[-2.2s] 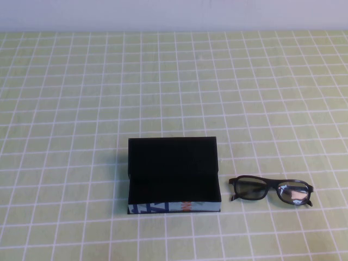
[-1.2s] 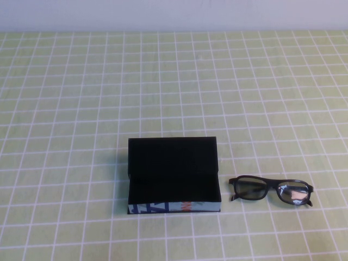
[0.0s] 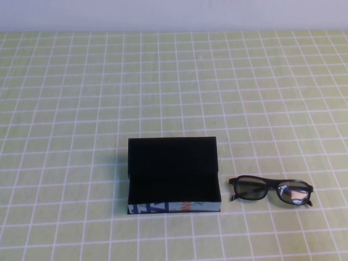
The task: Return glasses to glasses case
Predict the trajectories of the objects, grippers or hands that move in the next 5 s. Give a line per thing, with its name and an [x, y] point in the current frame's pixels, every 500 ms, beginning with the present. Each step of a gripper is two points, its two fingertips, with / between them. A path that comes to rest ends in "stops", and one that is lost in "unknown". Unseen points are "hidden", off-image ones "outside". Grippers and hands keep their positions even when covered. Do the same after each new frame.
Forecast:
robot's left gripper: outside outside outside outside outside [79, 241]/[79, 241] [116, 240]/[116, 240] [144, 237]/[144, 237] [150, 230]/[150, 230] [148, 226]/[148, 226] [141, 215]/[141, 215]
robot's right gripper: outside outside outside outside outside [302, 137]/[302, 137] [227, 116]/[227, 116] [208, 119]/[208, 119] [205, 124]/[205, 124] [204, 121]/[204, 121] [204, 133]/[204, 133]

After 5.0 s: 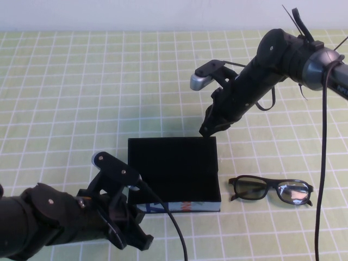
robot's left gripper: [141, 215]/[141, 215] [141, 215]/[141, 215] [139, 212]/[139, 212] [142, 216]/[142, 216] [141, 222]/[141, 222] [141, 221]/[141, 221] [142, 221]/[142, 221] [143, 218]/[143, 218] [142, 194]/[142, 194] [112, 184]/[112, 184] [112, 186]/[112, 186]
robot's right gripper: [204, 133]/[204, 133] [195, 141]/[195, 141] [179, 130]/[179, 130] [184, 126]/[184, 126] [186, 143]/[186, 143] [179, 138]/[179, 138] [178, 130]/[178, 130] [193, 119]/[193, 119] [265, 114]/[265, 114] [275, 164]/[281, 145] [269, 183]/[275, 166]

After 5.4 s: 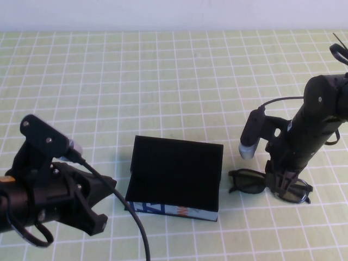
black-framed glasses: [271, 186] [268, 169] [239, 148] [190, 161] [180, 170] [175, 183] [175, 192] stops
robot's left gripper: [112, 186]/[112, 186] [113, 187]/[113, 187] [105, 161]/[105, 161] [93, 170]/[93, 170] [93, 171]/[93, 171] [93, 170]/[93, 170] [95, 179]/[95, 179] [144, 218]/[144, 218] [154, 218]/[155, 218] [152, 210]/[152, 210] [153, 211]/[153, 211]
robot's right gripper: [269, 185]/[271, 177] [270, 169]/[270, 169] [233, 146]/[233, 145] [189, 166]/[189, 165] [175, 173]/[175, 172] [175, 173]/[176, 171] [171, 147]/[172, 145] [192, 120]/[192, 120] [198, 135]/[198, 135] [187, 135]/[187, 135] [178, 138]/[178, 138]

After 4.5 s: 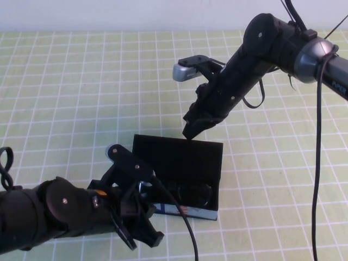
black glasses case: [175, 178] [175, 178] [174, 188] [172, 194] stops
robot's left gripper: [152, 210]/[152, 210] [153, 211]/[153, 211] [153, 211]/[153, 211] [155, 226]/[155, 226] [66, 215]/[66, 215] [7, 199]/[7, 199] outside outside outside outside outside
robot's right gripper: [187, 135]/[187, 135] [178, 138]/[178, 138] [165, 152]/[165, 152] [178, 179]/[178, 179] [179, 184]/[179, 184] [190, 152]/[190, 152] [267, 68]/[268, 68] [340, 168]/[340, 168] outside outside outside

